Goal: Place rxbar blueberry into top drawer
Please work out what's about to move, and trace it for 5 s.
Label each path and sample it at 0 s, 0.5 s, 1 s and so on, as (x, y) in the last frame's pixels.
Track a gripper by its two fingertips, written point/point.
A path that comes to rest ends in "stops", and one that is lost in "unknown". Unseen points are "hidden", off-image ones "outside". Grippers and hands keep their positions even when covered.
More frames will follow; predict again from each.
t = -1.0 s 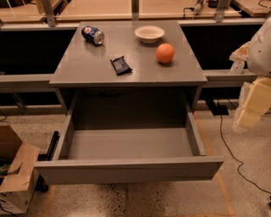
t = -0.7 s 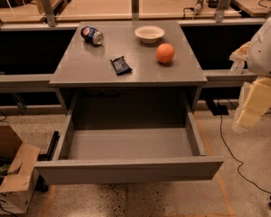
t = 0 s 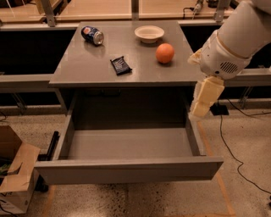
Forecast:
robot gripper: (194, 117)/(189, 61) (186, 113)/(184, 58) (163, 102)/(167, 48) (145, 88)/(154, 41) (144, 87)/(155, 42) (133, 85)/(143, 43) (121, 84)/(132, 47) (119, 80)/(134, 49) (116, 76)/(135, 51) (108, 70)/(119, 56) (106, 70)/(113, 61)

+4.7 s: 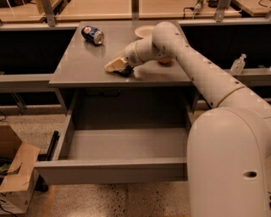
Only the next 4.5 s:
dark blue rxbar packet: (122, 67) (122, 70) (131, 74) (145, 85) (158, 112) (151, 120) (145, 129) (141, 139) (143, 145) (136, 149)
robot gripper: (106, 68)/(114, 58) (106, 71)/(112, 63) (114, 75)/(120, 65) (126, 87)/(131, 74) (138, 112)/(142, 99) (133, 120)/(138, 108) (129, 128)/(133, 117) (127, 138)/(131, 128) (129, 142)/(134, 132) (129, 151)/(139, 124)

